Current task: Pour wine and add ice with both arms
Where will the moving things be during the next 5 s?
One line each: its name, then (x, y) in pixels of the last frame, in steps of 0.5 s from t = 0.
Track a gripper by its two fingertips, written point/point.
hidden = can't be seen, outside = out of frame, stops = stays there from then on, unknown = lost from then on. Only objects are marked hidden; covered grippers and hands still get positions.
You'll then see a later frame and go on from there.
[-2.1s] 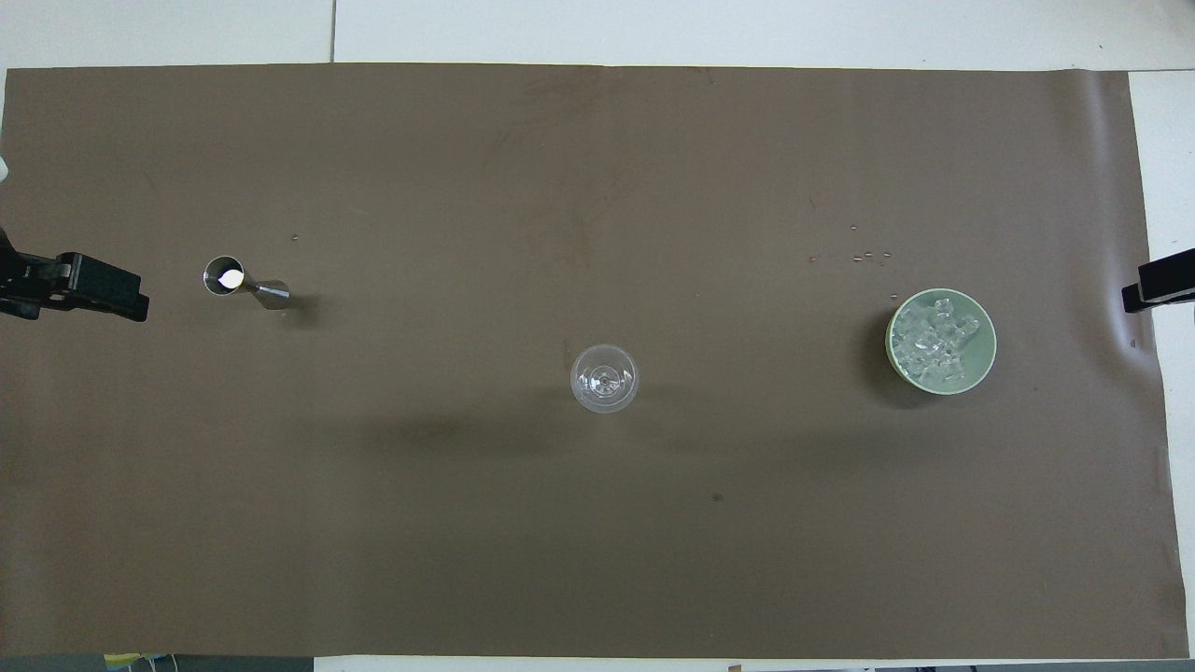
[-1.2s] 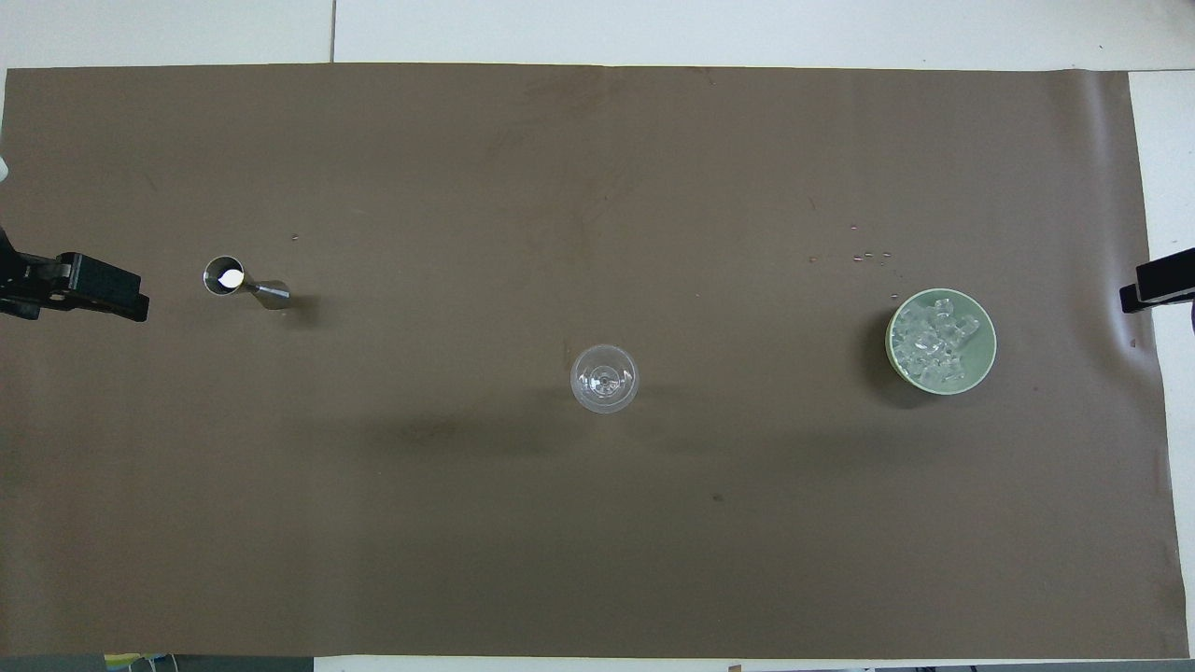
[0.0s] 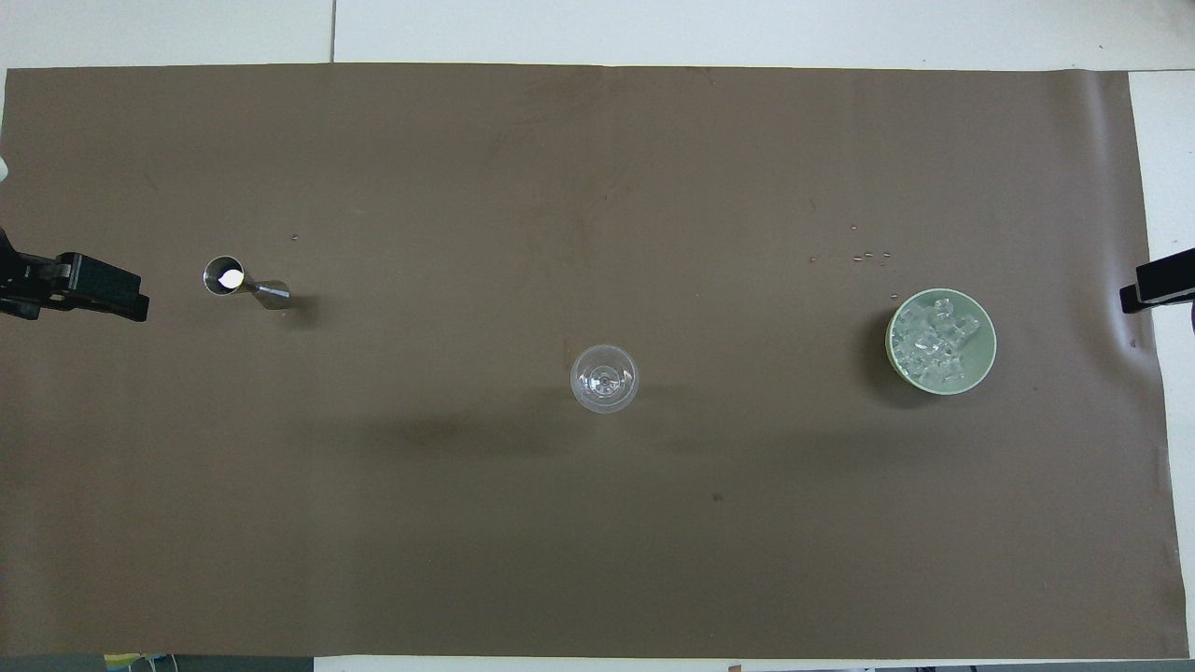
robot's left gripper: (136, 308)/(34, 308) (136, 308)/(34, 308) (136, 309)/(35, 309) (139, 297)/(38, 297) (143, 237)/(55, 247) (169, 198)/(107, 250) (162, 176)/(137, 245) (169, 215)/(160, 282) (211, 255)/(214, 320) (225, 270)/(240, 332) (236, 266)/(260, 326)

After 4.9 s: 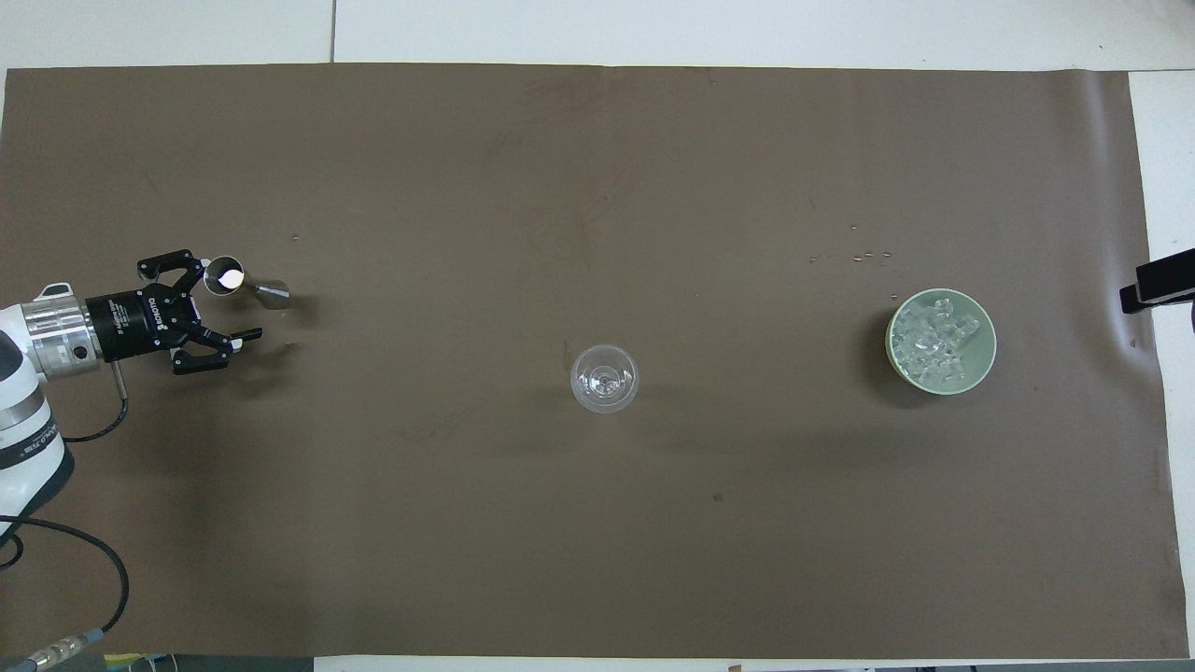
steel jigger: (245, 284) (245, 284) (244, 282) (232, 271) (258, 270) (316, 278) (434, 302) (512, 333) (559, 348) (564, 364) (566, 366)
robot's left gripper: (234, 267)/(257, 327) (247, 261)/(273, 320) (259, 271)/(270, 294) (244, 261)/(251, 274) (261, 246)/(269, 261) (329, 266)/(334, 285) (445, 303)/(450, 323) (503, 325)/(506, 345) (541, 334)/(542, 353) (541, 346)/(539, 365) (532, 336)/(527, 355)
robot's right gripper: outside/(1131, 298) outside/(1131, 298) outside/(1131, 298) outside/(1131, 298) outside/(1131, 298) outside/(1131, 298) outside/(1131, 298) outside/(1133, 298) outside/(1114, 300) (1146, 310)/(1055, 311) (1041, 311)/(964, 317)

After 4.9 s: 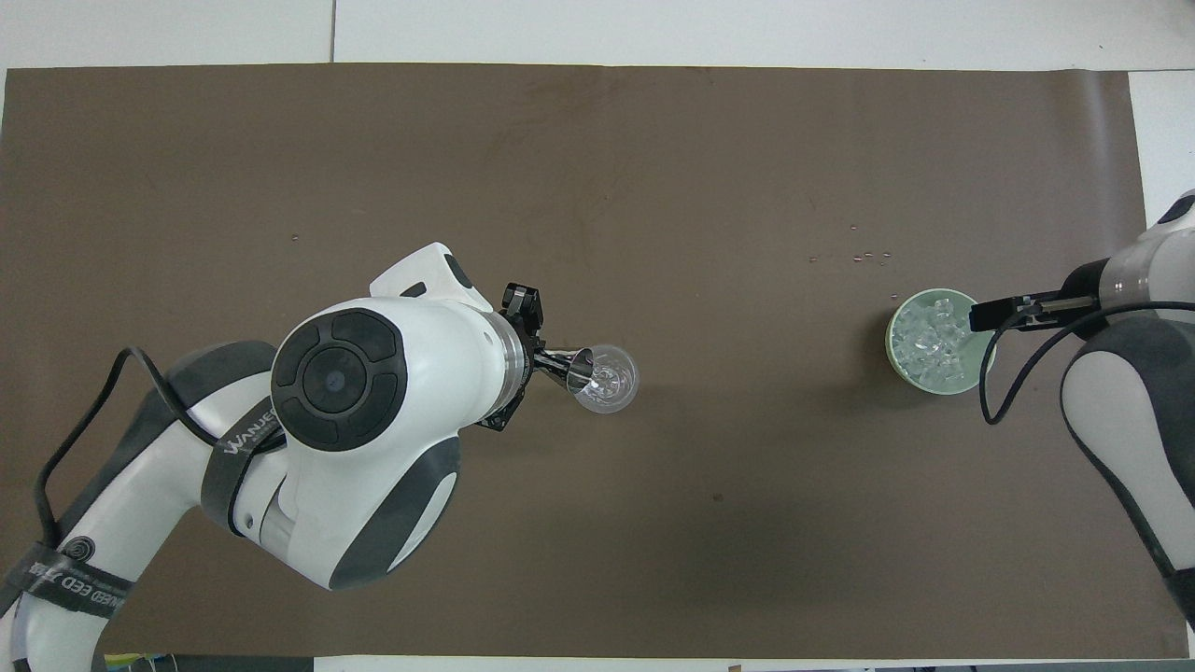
steel jigger: (566, 366) (570, 366) (576, 360) hidden hidden (584, 362) (548, 335) (417, 261) (281, 243) (237, 234) (226, 253)
robot's left gripper: (533, 338)/(529, 357) (538, 334)/(530, 352) (538, 322)/(529, 339) (552, 317)/(541, 333) (553, 317)/(541, 333) (559, 330)/(550, 347) (528, 312)/(523, 330) (408, 250)/(409, 269) (279, 240)/(282, 257) (244, 230)/(248, 245) (239, 247)/(245, 260)
robot's right gripper: (1050, 312)/(972, 318) (994, 316)/(925, 323) (967, 326)/(913, 331) (959, 336)/(912, 342) (959, 336)/(913, 341) (958, 338)/(914, 344) (961, 339)/(917, 345) (956, 340)/(918, 345) stops

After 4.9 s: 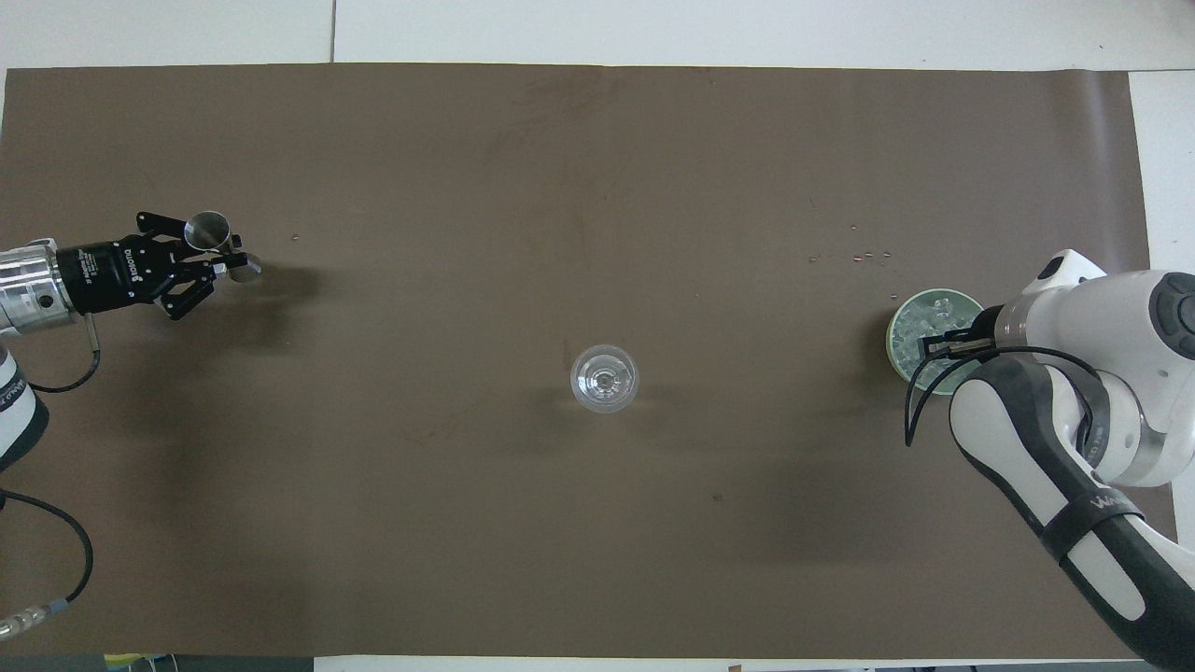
steel jigger: (220, 246) (241, 275) (235, 292) stops
clear ice cube: (926, 347) (926, 347) (926, 347) (926, 347) (927, 346) (938, 324) (780, 327) hidden hidden hidden hidden
robot's left gripper: (236, 241)/(242, 254) (253, 268)/(259, 281) (243, 262)/(261, 296) (219, 262)/(247, 324) (211, 274)/(217, 342) (119, 219)/(99, 290) (156, 175)/(101, 237) (183, 222)/(99, 251) (171, 296)/(74, 300) (145, 306)/(44, 307) (145, 310)/(45, 312)
robot's right gripper: (951, 341)/(921, 345) (948, 341)/(923, 345) (946, 345)/(921, 349) (941, 348)/(924, 350) (942, 348)/(924, 350) (958, 326)/(939, 330) (847, 313)/(824, 318) (661, 351)/(636, 354) (622, 363)/(599, 366) (623, 366)/(601, 368) (616, 373)/(590, 375)

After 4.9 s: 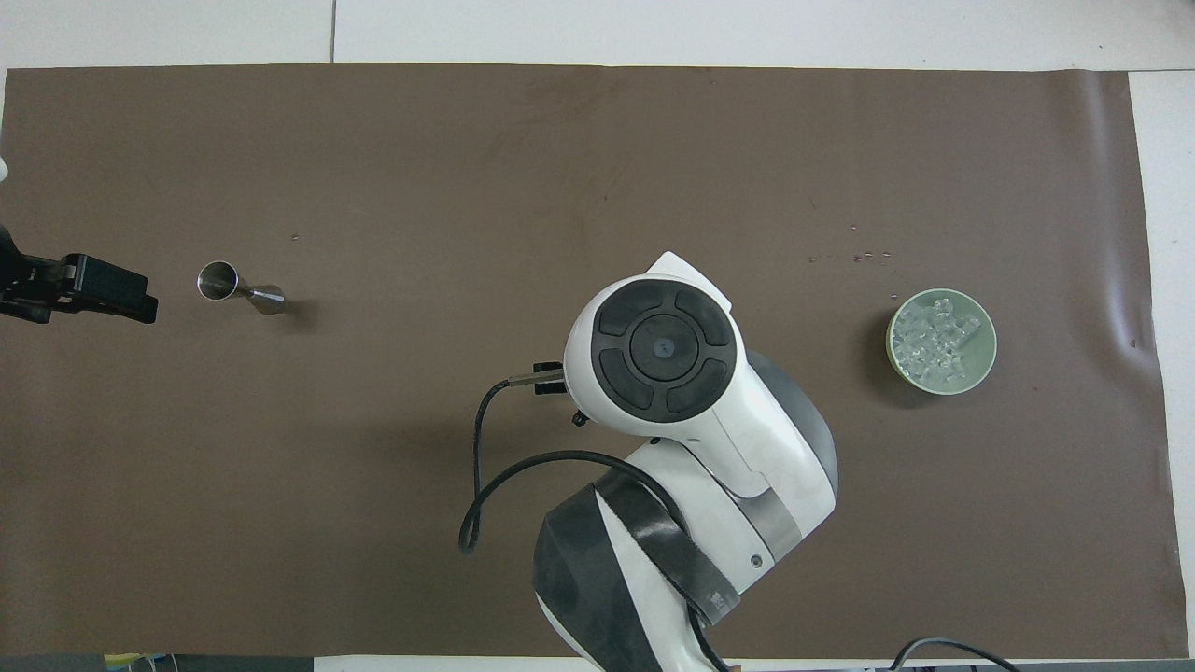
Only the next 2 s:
robot's right gripper: (616, 373)/(591, 375) (620, 367)/(588, 369) (845, 272)/(758, 264) (1147, 286)/(1040, 275) outside/(1134, 319)

